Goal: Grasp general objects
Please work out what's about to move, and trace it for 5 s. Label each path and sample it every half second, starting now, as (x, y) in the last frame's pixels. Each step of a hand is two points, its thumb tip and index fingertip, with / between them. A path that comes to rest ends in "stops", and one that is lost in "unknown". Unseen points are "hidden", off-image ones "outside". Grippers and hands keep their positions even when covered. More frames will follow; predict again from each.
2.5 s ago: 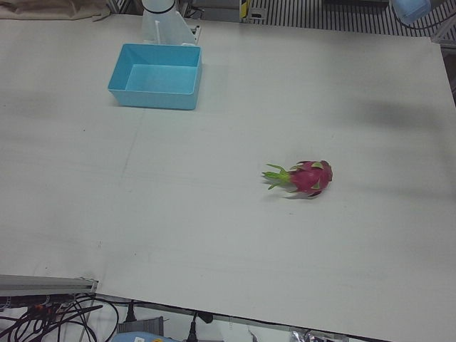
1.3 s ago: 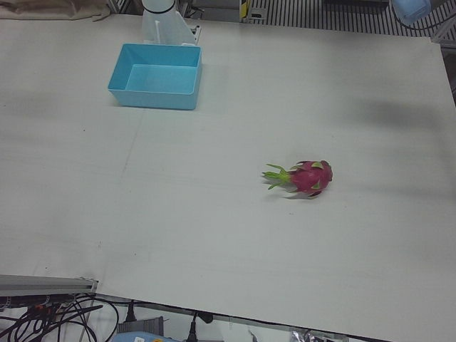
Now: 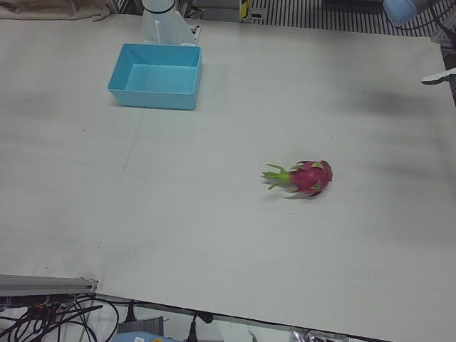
five-fingered robot hand: (422, 81)/(455, 130) (412, 88)/(442, 138) (402, 96)/(429, 146) (393, 103)/(415, 155) (372, 112)/(383, 166) (347, 122)/(348, 178) (321, 133)/(314, 188) (317, 138)/(309, 193) (312, 144)/(304, 198) (308, 148)/(302, 200) (306, 146)/(307, 191)

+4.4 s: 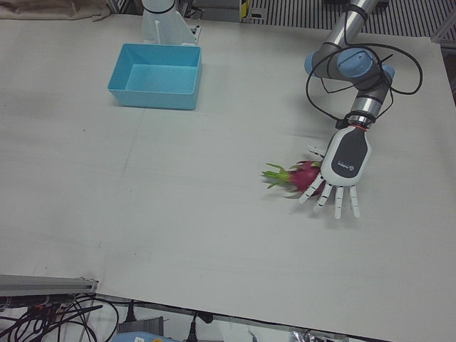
pink dragon fruit: (303, 177) (305, 173) (300, 165) (282, 151) (263, 137) (232, 112) (191, 76) (177, 55) (166, 50) (159, 65) (153, 80)
five-fingered robot hand: (309, 148)/(301, 202) (307, 146)/(306, 193) (299, 141)/(303, 183) (281, 131)/(285, 169) (262, 120)/(267, 156) (234, 97)/(234, 130) (197, 63)/(186, 94) (183, 42)/(168, 71) (175, 30)/(151, 56) (176, 28)/(134, 51) (177, 26)/(117, 46)

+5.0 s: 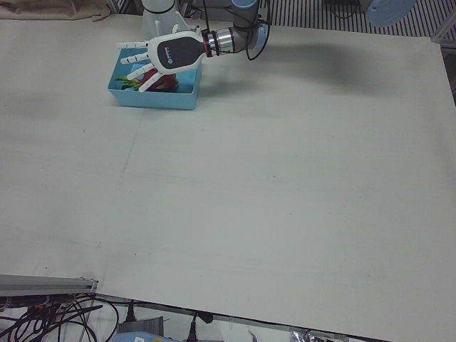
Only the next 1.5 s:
five-fingered robot hand: (177, 26)/(117, 46) (197, 47)/(153, 90) (217, 68)/(189, 135) (231, 83)/(213, 165)

